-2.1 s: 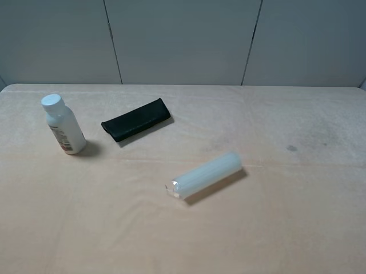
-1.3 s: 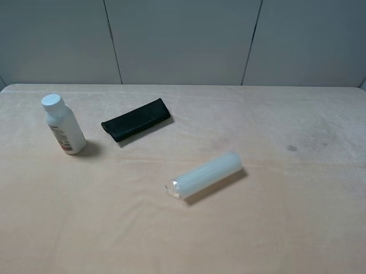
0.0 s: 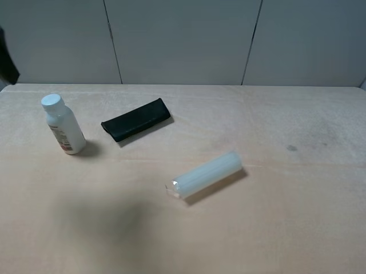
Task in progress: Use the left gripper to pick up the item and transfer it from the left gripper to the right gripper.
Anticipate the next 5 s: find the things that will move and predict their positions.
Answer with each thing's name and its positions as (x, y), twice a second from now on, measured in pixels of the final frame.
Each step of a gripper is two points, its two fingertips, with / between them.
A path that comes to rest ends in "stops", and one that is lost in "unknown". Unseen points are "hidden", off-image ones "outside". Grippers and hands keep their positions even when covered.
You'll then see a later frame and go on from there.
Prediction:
white plastic bottle: (64, 126) (64, 126) (64, 126) (64, 126) (64, 126) (62, 114) (59, 103) (68, 102) (98, 93) (120, 78) (140, 74)
left gripper: (0, 80)/(14, 83) (17, 94)/(47, 99) (34, 108)/(81, 115) (44, 117)/(85, 122) (49, 122)/(84, 127) (50, 108)/(77, 114) (50, 95)/(69, 100) (58, 94)/(78, 98) (85, 91)/(105, 84) (103, 79)/(124, 65) (121, 75)/(143, 59)

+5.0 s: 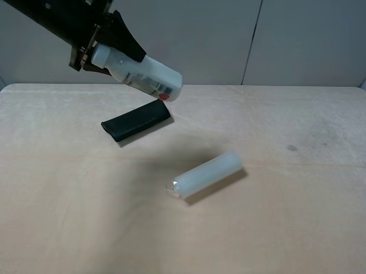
white plastic bottle: (140, 74) (167, 87) (174, 90) (174, 90) (174, 90) (174, 89) (176, 87) (176, 87) (175, 86) (174, 84) (173, 82)
left gripper: (121, 75)/(143, 59) (147, 87)/(169, 72) (154, 89)/(177, 74) (154, 89)/(177, 74) (154, 89)/(177, 74) (154, 89)/(177, 73) (156, 87)/(178, 71) (156, 87)/(178, 71) (156, 87)/(179, 70) (156, 87)/(181, 67) (156, 87)/(182, 65)
right gripper: outside outside (314, 108)/(359, 70) (286, 109)/(326, 69) (239, 111)/(271, 69) (194, 112)/(218, 68) (182, 116)/(206, 75) (170, 116)/(196, 77) (168, 114)/(192, 77) (168, 110)/(190, 78) (169, 106)/(187, 79)

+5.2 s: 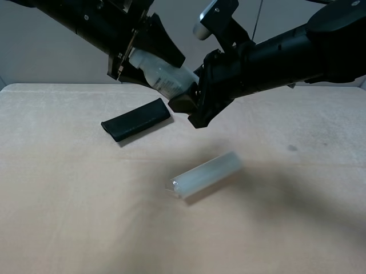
white plastic bottle: (172, 81) (176, 77) (177, 74) (176, 74) (176, 74) (176, 74) (180, 74) (197, 75) (214, 75) (232, 80) (254, 101)
left gripper: (156, 87)/(182, 64) (144, 74)/(170, 37) (84, 38)/(113, 15) (11, 0)/(43, 8) outside outside outside outside outside outside outside
right gripper: (169, 105)/(186, 79) (171, 103)/(189, 76) (172, 101)/(190, 75) (172, 101)/(189, 74) (171, 101)/(188, 75) (171, 102)/(188, 75) (174, 101)/(192, 75) (188, 97)/(207, 76) (201, 94)/(222, 77) (216, 94)/(238, 81) (236, 111)/(259, 100)

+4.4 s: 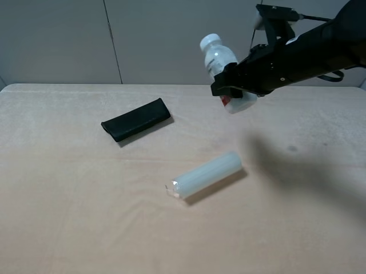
white plastic bottle: (228, 76) (250, 97) (271, 117) (293, 138) (293, 144) (293, 148) stops
right gripper: (212, 91)/(234, 77) (232, 107)/(254, 96) (252, 124)/(275, 116) (273, 140)/(295, 135) (272, 146)/(298, 140) (269, 147)/(307, 145) (278, 130)/(319, 129) (344, 118)/(357, 118) outside outside outside

